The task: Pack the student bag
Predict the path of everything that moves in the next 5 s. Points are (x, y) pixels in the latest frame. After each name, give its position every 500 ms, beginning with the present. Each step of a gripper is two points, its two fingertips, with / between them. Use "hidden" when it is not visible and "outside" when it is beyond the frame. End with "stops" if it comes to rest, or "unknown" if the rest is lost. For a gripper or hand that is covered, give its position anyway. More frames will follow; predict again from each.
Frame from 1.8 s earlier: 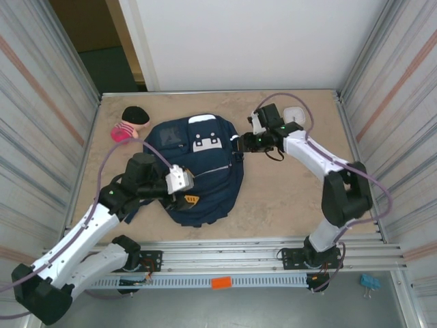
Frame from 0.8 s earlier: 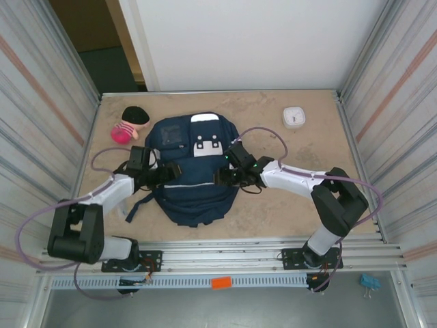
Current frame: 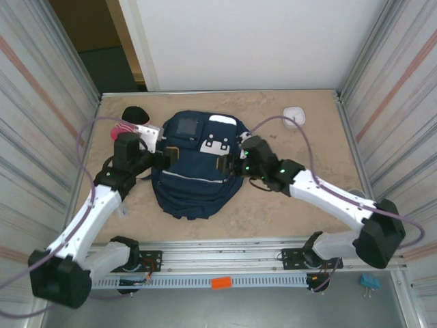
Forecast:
robot's left gripper: (159, 144)/(176, 149) (199, 176)/(202, 196) (206, 177)/(208, 192) (200, 175)/(200, 175) (195, 175)/(195, 175) (194, 176)/(194, 176) (194, 176)/(194, 176) (194, 175)/(194, 175) (195, 173)/(195, 173) (195, 172)/(195, 173) (200, 170)/(201, 170)
robot's right gripper: (219, 161)/(232, 162) (235, 155)/(246, 156) (235, 159)/(246, 160) (229, 162)/(239, 162) (212, 159)/(222, 158) (210, 165)/(217, 164) (208, 171)/(216, 170) (208, 173)/(217, 171) (210, 176)/(216, 175) (213, 176)/(215, 175) (214, 176)/(214, 176)

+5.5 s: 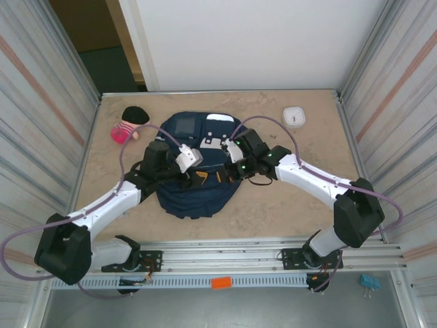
robot's left gripper: (200, 160)/(207, 173) (188, 167)/(193, 185) (188, 169)/(192, 181) (192, 178)/(192, 179) (194, 183)/(194, 183) (198, 173)/(199, 174) (203, 172)/(203, 172) (201, 168)/(201, 168) (200, 171)/(200, 171) (199, 173)/(199, 174) (189, 175)/(198, 178)
robot's right gripper: (218, 176)/(219, 176) (227, 176)/(228, 176) (227, 176)/(228, 176) (228, 175)/(228, 175) (229, 168)/(229, 168) (223, 171)/(224, 171) (210, 174)/(210, 174) (223, 163)/(231, 165) (219, 152)/(225, 159) (220, 156)/(220, 156) (216, 157)/(217, 158)

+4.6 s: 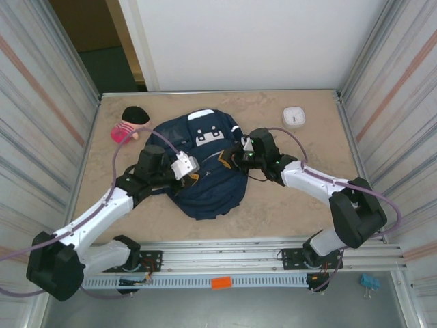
navy blue backpack: (200, 163) (201, 162) (199, 163) (199, 163) (199, 163) (203, 162) (209, 161) stops
robot's left gripper: (197, 172)/(199, 176) (190, 179)/(199, 181) (194, 191)/(206, 192) (197, 185)/(208, 187) (204, 181)/(207, 181) (198, 184)/(198, 184) (190, 182)/(190, 182) (197, 181)/(197, 181) (187, 173)/(188, 173) (186, 166)/(188, 167) (160, 163)/(176, 160)
robot's right gripper: (219, 156)/(220, 157) (215, 157)/(216, 158) (212, 158)/(212, 159) (211, 157)/(212, 157) (211, 157)/(212, 157) (224, 153)/(225, 154) (227, 147)/(232, 154) (207, 158)/(209, 160) (213, 157)/(213, 157) (215, 154)/(215, 154) (218, 151)/(224, 154)

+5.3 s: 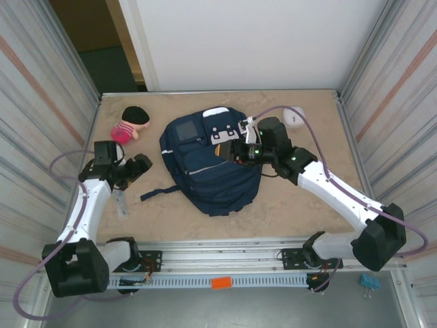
clear plastic case: (121, 203) (121, 203) (127, 200) (130, 198) (133, 197) stops
robot's left gripper: (134, 177)/(149, 164) (114, 195)/(128, 178) (121, 194)/(133, 177) (130, 183)/(144, 167) (120, 189)/(135, 173) (126, 196)/(141, 180) (128, 200)/(144, 185) (124, 196)/(140, 181) (127, 202)/(142, 189) (128, 207)/(144, 196) (131, 202)/(140, 196)
robot's right gripper: (216, 150)/(222, 152) (211, 155)/(218, 156) (216, 152)/(223, 153) (215, 152)/(222, 154) (213, 154)/(221, 156) (213, 155)/(221, 157) (210, 153)/(218, 154) (209, 154)/(217, 155) stops

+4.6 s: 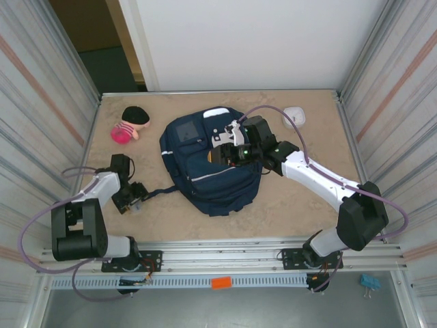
clear plastic case: (133, 199) (133, 196) hidden (182, 152) (186, 150) (191, 149) (225, 149) (262, 153) (265, 159) (264, 161) (264, 164)
robot's left gripper: (129, 207)/(144, 197) (130, 201)/(139, 195) (132, 182)/(141, 177) (173, 159)/(180, 167) (183, 157)/(189, 164) (187, 159)/(193, 166) (191, 159)/(200, 169) (216, 164)/(225, 180) (223, 167)/(231, 186) (216, 169)/(223, 185) (217, 167)/(217, 167)
robot's right gripper: (208, 157)/(216, 157) (209, 157)/(217, 158) (204, 148)/(212, 148) (201, 150)/(209, 150) (183, 154)/(191, 154) (188, 149)/(193, 150) (208, 145)/(211, 146) (267, 147)/(269, 149) (269, 154)/(271, 156) stops

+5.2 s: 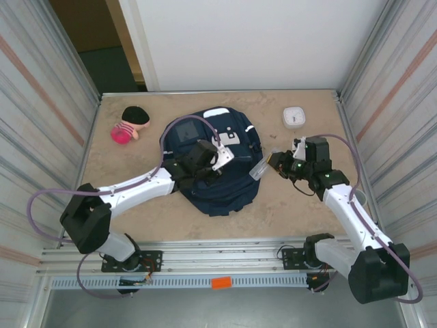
clear plastic case: (264, 165) (239, 173) (227, 164) (220, 160) (218, 160) (216, 159) hidden hidden hidden hidden hidden
robot's left gripper: (219, 163)/(219, 164) (221, 155)/(222, 156) (221, 152)/(221, 152) (217, 150)/(218, 151) (210, 146)/(211, 147) (211, 152)/(216, 156) (180, 160)/(190, 172) (182, 179)/(188, 195) (187, 184)/(191, 191) (189, 185)/(189, 186) (202, 193)/(202, 193)
robot's right gripper: (267, 159)/(269, 161) (243, 168)/(244, 170) (223, 163)/(225, 166) (216, 151)/(217, 155) (224, 155)/(227, 165) (242, 153)/(250, 159) (230, 166)/(238, 155) (223, 186)/(222, 172) (220, 175)/(220, 174) (219, 169)/(219, 169) (218, 165)/(218, 165)

